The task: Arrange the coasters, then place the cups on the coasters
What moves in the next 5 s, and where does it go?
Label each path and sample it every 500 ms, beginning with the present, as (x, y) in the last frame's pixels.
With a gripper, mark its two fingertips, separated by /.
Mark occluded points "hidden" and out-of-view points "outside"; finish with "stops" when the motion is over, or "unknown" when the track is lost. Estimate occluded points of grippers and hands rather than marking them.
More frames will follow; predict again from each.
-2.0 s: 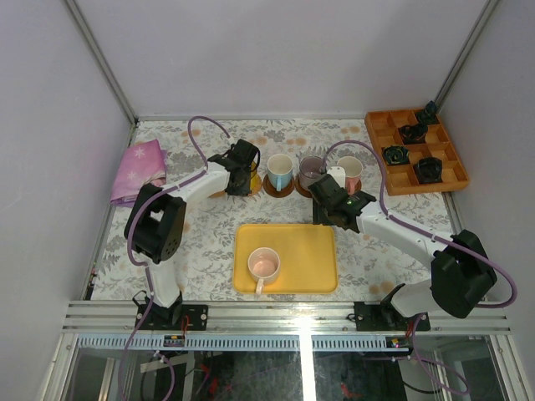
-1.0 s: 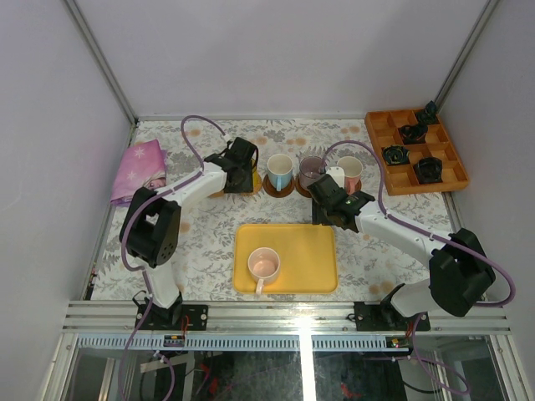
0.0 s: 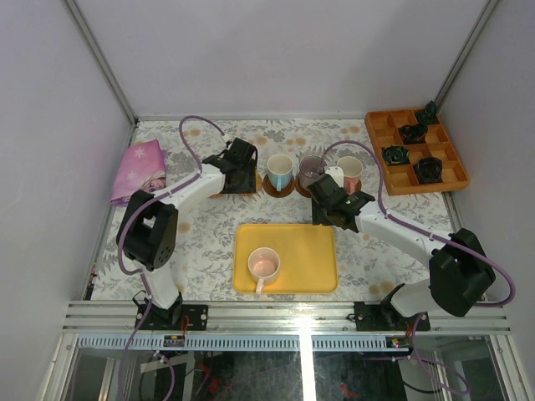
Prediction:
pale pink mug: (263, 266) (263, 266) (263, 266) (263, 266) (263, 262) (258, 254) (248, 235) (236, 213) (220, 194) (209, 178) (211, 174)
robot's left gripper: (233, 191)/(250, 191) (226, 206)/(249, 207) (238, 243)/(264, 250) (244, 274)/(270, 283) (244, 271)/(266, 279) (249, 273)/(255, 275) (248, 265)/(251, 266) (240, 234)/(243, 235) (211, 214)/(214, 214) (210, 195)/(213, 195) (210, 189)/(213, 189)
robot's right gripper: (318, 217)/(333, 216) (318, 218)/(332, 217) (315, 218)/(329, 217) (312, 219)/(325, 217) (312, 218)/(325, 215) (312, 217)/(325, 215) (312, 217)/(325, 215) (310, 216)/(320, 213) (308, 217)/(317, 214) (308, 212)/(317, 209) (309, 210)/(319, 208)

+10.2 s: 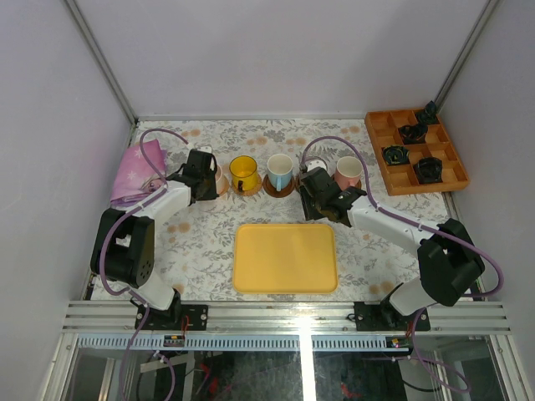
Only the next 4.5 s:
robot's left gripper: (210, 194)/(212, 194) (210, 193)/(212, 193) (211, 193)/(213, 192) (211, 192)/(214, 191) (202, 191)/(218, 189) (195, 190)/(217, 188) (177, 178)/(207, 172) (134, 181)/(162, 163) (121, 191)/(147, 170) (128, 196)/(152, 175)
robot's right gripper: (307, 211)/(317, 209) (307, 211)/(317, 209) (307, 211)/(317, 209) (307, 211)/(317, 209) (307, 212)/(317, 210) (307, 210)/(316, 207) (330, 179)/(349, 176) (399, 168)/(427, 181) (399, 174)/(427, 189) (399, 174)/(427, 189)

